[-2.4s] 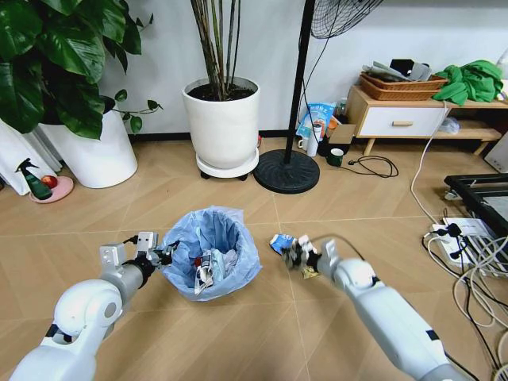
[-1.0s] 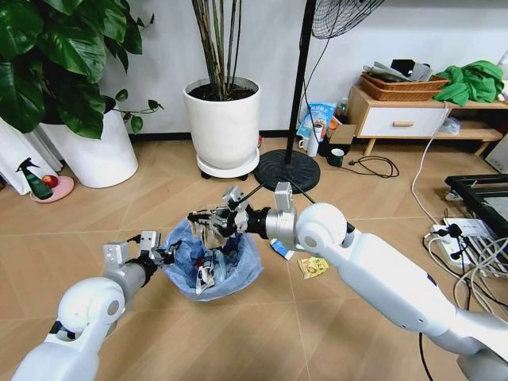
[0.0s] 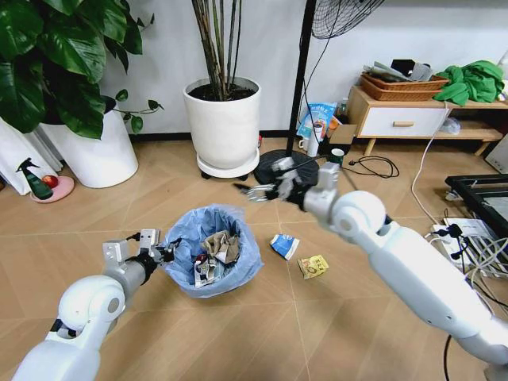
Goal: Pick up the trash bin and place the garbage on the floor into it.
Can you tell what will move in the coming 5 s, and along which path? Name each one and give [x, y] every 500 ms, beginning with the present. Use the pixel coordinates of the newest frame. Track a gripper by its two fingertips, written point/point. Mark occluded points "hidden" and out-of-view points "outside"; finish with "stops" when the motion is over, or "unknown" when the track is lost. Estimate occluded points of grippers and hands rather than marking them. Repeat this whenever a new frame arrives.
yellow snack wrapper: [313, 267] [312, 267] [312, 267] [311, 268] [312, 267] [313, 267] [314, 266] [309, 213] [264, 184] [215, 204] [202, 223]
robot's right gripper: [254, 172]/[233, 185] [333, 201]/[311, 204] [340, 254]/[319, 259] [318, 258]/[299, 262] [322, 262]/[304, 266] [315, 263]/[307, 264] [313, 263]/[313, 263] [314, 218]/[314, 218] [273, 166]/[273, 166] [205, 208]/[205, 208] [208, 219]/[199, 230]

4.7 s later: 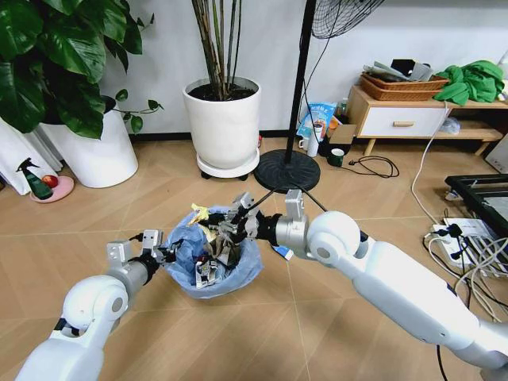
yellow snack wrapper: [202, 221] [202, 225] [198, 250] [196, 254] [197, 255] [198, 256] stops
flattened blue paper cup: [284, 246] [284, 246] [284, 246] [284, 246] [284, 246] [284, 246] [284, 246] [284, 246] [284, 246] [286, 239] [289, 220]
robot's right gripper: [204, 219]/[202, 222] [210, 217]/[198, 232] [221, 208]/[202, 231] [284, 177]/[261, 186] [312, 224]/[291, 227] [309, 243]/[288, 243] [309, 244]/[289, 243] [301, 243]/[289, 243] [296, 245]/[295, 245] [295, 244]/[295, 244] [297, 220]/[297, 220]

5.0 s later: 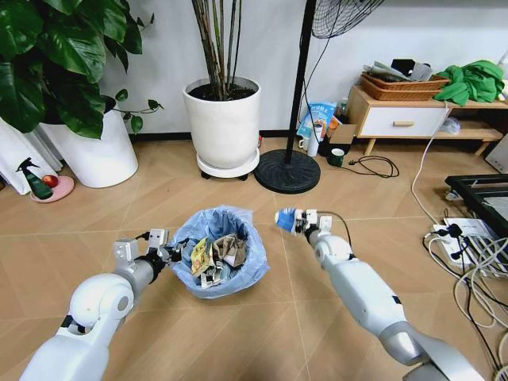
flattened blue paper cup: [289, 220] [279, 167] [245, 160] [207, 206] [220, 225] [227, 239] stops
robot's right gripper: [297, 220]/[297, 220] [290, 166]/[290, 166] [268, 154]/[268, 154] [233, 195]/[233, 196] [240, 215]/[239, 215] [241, 209]/[233, 222] [267, 180]/[245, 192] [305, 188]/[280, 195] [337, 188]/[309, 190] [357, 198]/[326, 200] [350, 205]/[319, 207]

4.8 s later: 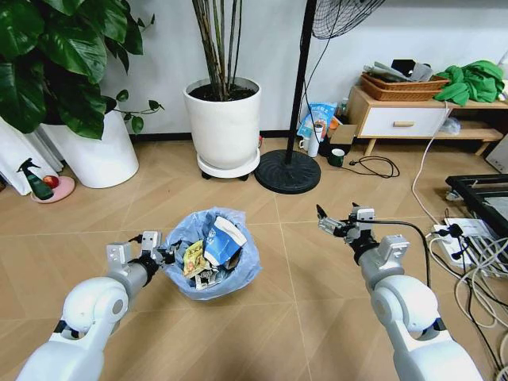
robot's right gripper: [352, 203]/[321, 205] [349, 206]/[318, 209] [346, 208]/[315, 211] [343, 209]/[312, 212] [341, 209]/[311, 213] [341, 211]/[311, 214] [342, 213]/[312, 216] [342, 213]/[312, 217] [341, 215]/[311, 219] stops

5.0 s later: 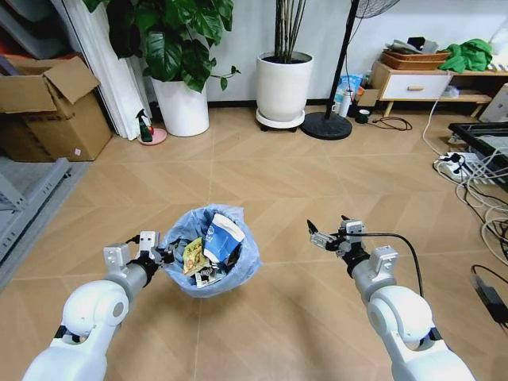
trash bin with blue liner: [210, 251] [211, 251] [211, 251] [209, 249] [206, 243] [204, 244] [185, 261] [178, 271] [175, 278] [173, 283] [174, 283]
crumpled brown paper: [224, 251] [224, 251] [225, 251] [223, 249] [220, 243] [217, 244] [198, 259] [190, 267] [187, 273] [184, 277] [186, 277]
yellow snack wrapper: [194, 256] [195, 256] [195, 256] [194, 254] [191, 248] [189, 251] [171, 269] [165, 279] [162, 287] [160, 293] [161, 292]
flattened blue paper cup: [223, 238] [223, 238] [224, 238] [222, 236] [218, 230] [215, 231] [195, 245] [186, 254] [182, 262] [178, 267] [179, 267]
robot's left gripper: [179, 241]/[179, 241] [179, 242]/[179, 242] [180, 242]/[180, 242] [180, 241]/[180, 241] [173, 234]/[173, 234] [174, 236]/[174, 236] [153, 257]/[153, 257] [135, 281]/[135, 281] [139, 287]/[139, 287] [141, 286]/[142, 286] [138, 286]/[147, 283]
robot's right gripper: [340, 216]/[310, 221] [338, 217]/[309, 222] [338, 217]/[308, 223] [338, 218]/[309, 223] [346, 218]/[317, 221] [354, 216]/[324, 218] [356, 215]/[327, 217] [358, 216]/[328, 219] stops

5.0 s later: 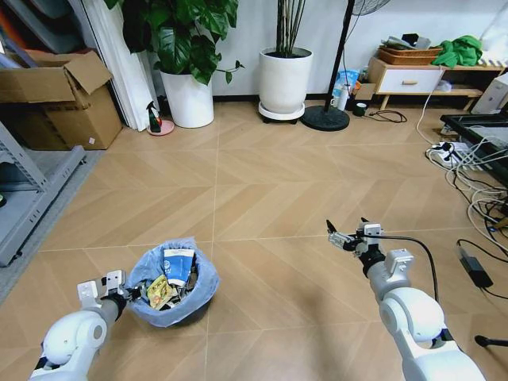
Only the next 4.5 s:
robot's left gripper: [138, 286]/[147, 283] [129, 283]/[153, 277] [121, 271]/[150, 263] [103, 242]/[136, 233] [109, 249]/[145, 244] [116, 243]/[152, 238] [130, 251]/[166, 248] stops
robot's right gripper: [359, 219]/[329, 221] [355, 221]/[326, 224] [357, 219]/[327, 221] [395, 228]/[359, 227] [413, 247]/[371, 245] [407, 240]/[365, 237] [401, 237]/[358, 237] stops

